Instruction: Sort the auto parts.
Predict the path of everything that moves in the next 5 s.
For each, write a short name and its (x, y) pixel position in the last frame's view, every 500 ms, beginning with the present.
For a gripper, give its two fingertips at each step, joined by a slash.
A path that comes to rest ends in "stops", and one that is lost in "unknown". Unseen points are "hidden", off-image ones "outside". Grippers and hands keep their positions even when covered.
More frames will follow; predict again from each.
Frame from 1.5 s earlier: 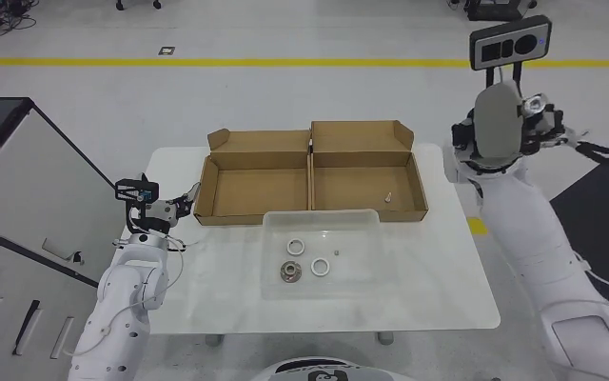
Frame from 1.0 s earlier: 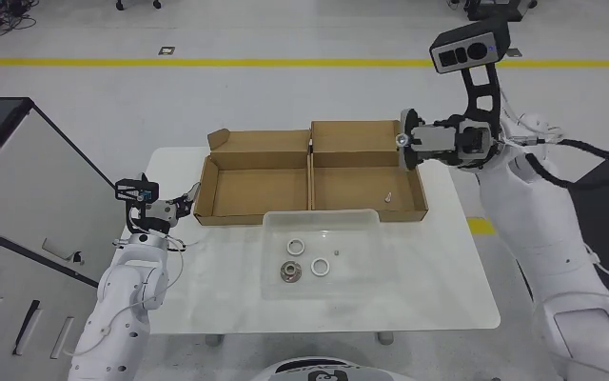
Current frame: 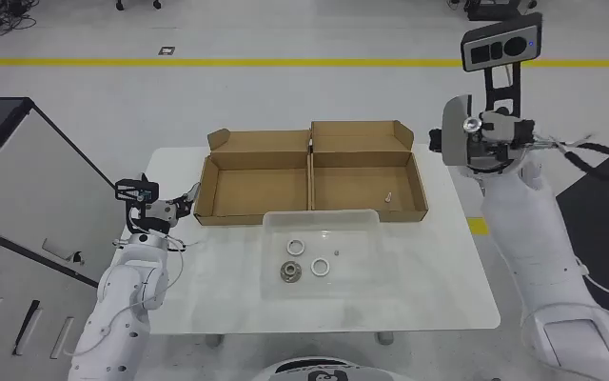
silver bolt: (472, 125) (476, 127) (480, 129) (481, 130) (459, 129) (422, 128) (400, 132) (393, 145) (393, 164) (390, 185) hidden
robot's right gripper: (459, 130)/(458, 131) (413, 146)/(411, 146) (469, 136)/(468, 136) (469, 136)/(468, 136) (469, 136)/(467, 136) (415, 131)/(415, 132) (396, 131)/(396, 131) (395, 142)/(395, 142) (390, 161)/(390, 161) (386, 185)/(387, 185) (384, 195)/(385, 195)

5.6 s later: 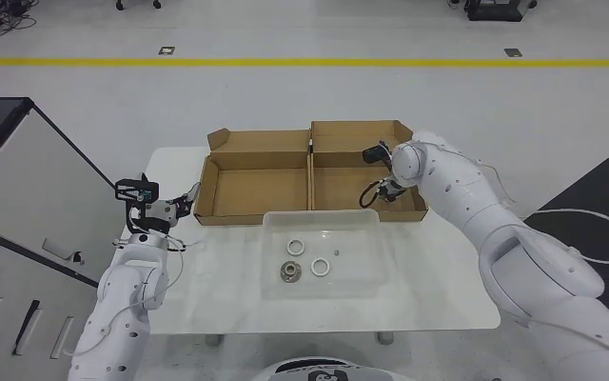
robot's right gripper: (384, 198)/(388, 196) (367, 186)/(391, 175) (353, 183)/(391, 157) (347, 215)/(379, 177) (344, 224)/(372, 183) (333, 261)/(355, 215) (330, 266)/(351, 223) (334, 262)/(344, 238) (336, 263)/(345, 241) stops

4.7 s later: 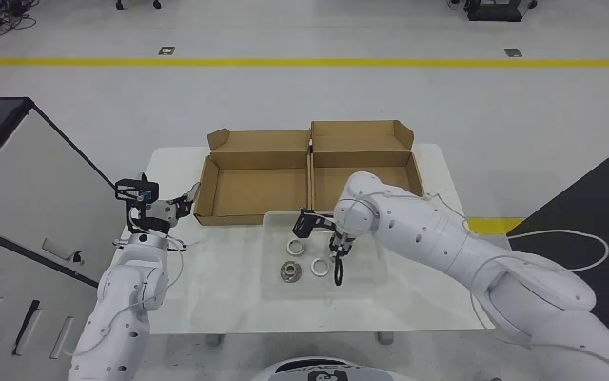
silver bolt: hidden hidden hidden (328, 239) (332, 213) (333, 192) (331, 191) (377, 146) (388, 92) (406, 81) (475, 69)
robot's right gripper: (335, 262)/(342, 243) (335, 260)/(342, 244) (338, 251)/(339, 250) (330, 237)/(330, 237) (335, 213)/(335, 213) (331, 194)/(331, 194) (327, 197)/(327, 196) (373, 150)/(372, 150) (385, 96)/(384, 96) (376, 93)/(375, 93) (478, 75)/(476, 75)

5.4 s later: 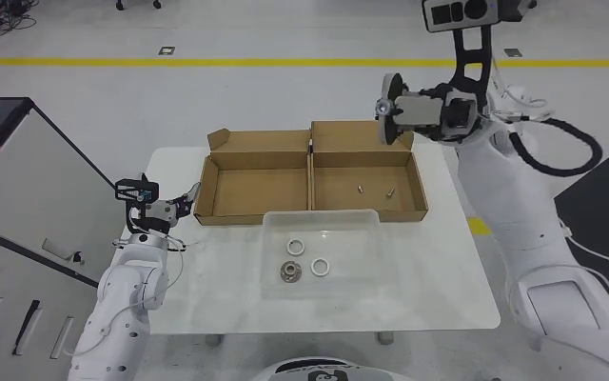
silver bolt: (383, 107) (425, 96) (438, 93) (380, 110) (445, 98) (457, 95) (457, 95) (449, 96) (449, 78) (403, 90) (378, 105)
robot's right gripper: (377, 114)/(376, 114) (438, 105)/(436, 105) (413, 100)/(412, 100) (369, 117)/(368, 117) (446, 102)/(444, 102) (444, 104)/(442, 104) (444, 104)/(442, 104) (438, 104)/(436, 104) (439, 86)/(438, 86) (392, 85)/(391, 85) (381, 106)/(381, 106)

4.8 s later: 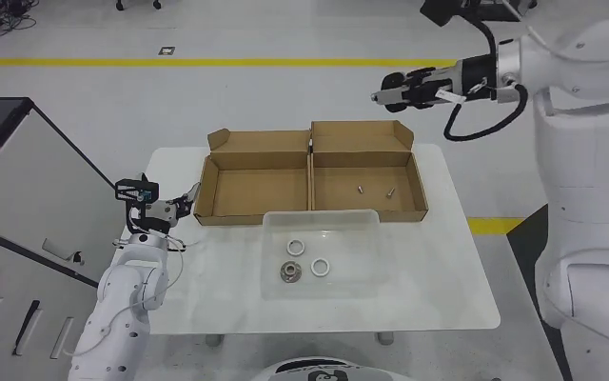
silver bolt: (375, 97) (377, 116) (379, 141) (384, 168) (388, 189) hidden hidden hidden (388, 199) stops
robot's right gripper: (377, 100)/(377, 100) (381, 116)/(381, 116) (379, 143)/(380, 143) (380, 167)/(380, 166) (386, 187)/(386, 187) (386, 194)/(386, 194) (385, 199)/(385, 199) (376, 199)/(389, 191) (350, 167)/(384, 148) (346, 148)/(372, 136) (399, 148)/(397, 145)

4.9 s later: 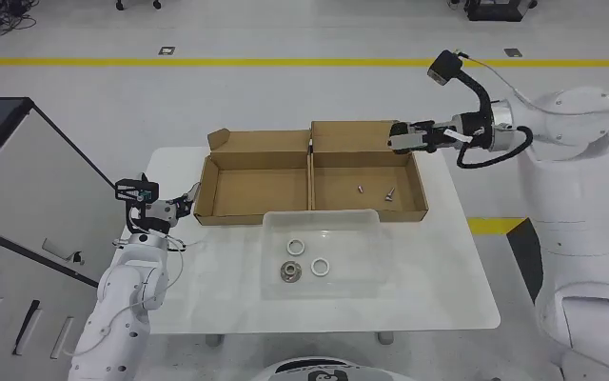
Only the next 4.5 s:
robot's left gripper: (139, 176)/(201, 185) (139, 176)/(201, 185) (139, 176)/(201, 185) (143, 172)/(206, 182) (202, 148)/(258, 185) (262, 156)/(297, 210) (292, 189)/(313, 243) (300, 208)/(317, 259) (299, 207)/(316, 258) (307, 212)/(318, 266)
robot's right gripper: (388, 146)/(391, 142) (446, 154)/(423, 156) (453, 154)/(426, 156) stops

